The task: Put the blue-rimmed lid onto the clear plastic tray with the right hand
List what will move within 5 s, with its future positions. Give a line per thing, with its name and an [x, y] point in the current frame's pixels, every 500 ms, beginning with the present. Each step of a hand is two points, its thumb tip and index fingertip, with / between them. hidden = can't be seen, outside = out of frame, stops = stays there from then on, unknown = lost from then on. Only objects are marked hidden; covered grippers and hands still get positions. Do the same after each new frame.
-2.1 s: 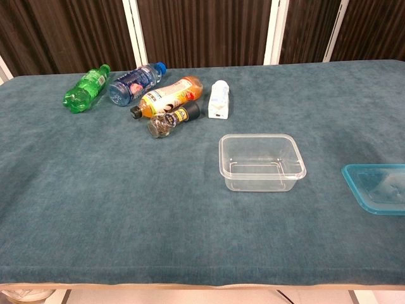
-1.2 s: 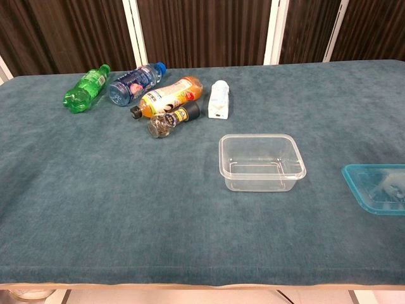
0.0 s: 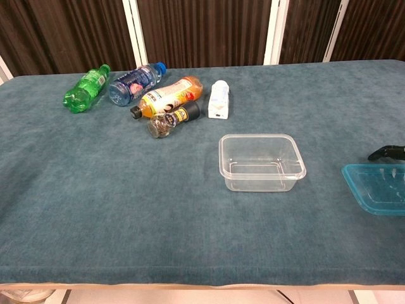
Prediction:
blue-rimmed lid: [395, 189] [393, 186] [401, 157] [357, 134] [302, 134] [276, 141] [262, 145] [261, 150] stops
right robot hand: [404, 224]/[368, 159] [404, 217]/[362, 161] [404, 191]/[374, 130] [374, 172]/[333, 104] [320, 172]/[281, 104] [290, 177]/[257, 111] [275, 179]/[246, 117] [273, 184]/[245, 123] [272, 180]/[248, 121] [273, 169]/[246, 113] [262, 155]/[244, 122]

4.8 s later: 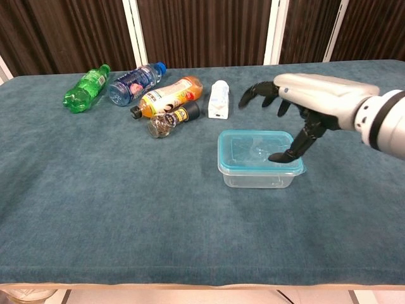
right robot hand: [268, 158]/[240, 107] [254, 151]/[249, 140] [247, 162]/[240, 152] [247, 156]/[242, 156] [252, 152]/[241, 140] [280, 175]/[265, 161] [296, 180]/[281, 166] [299, 183]/[276, 163] [297, 186]/[274, 165] stops

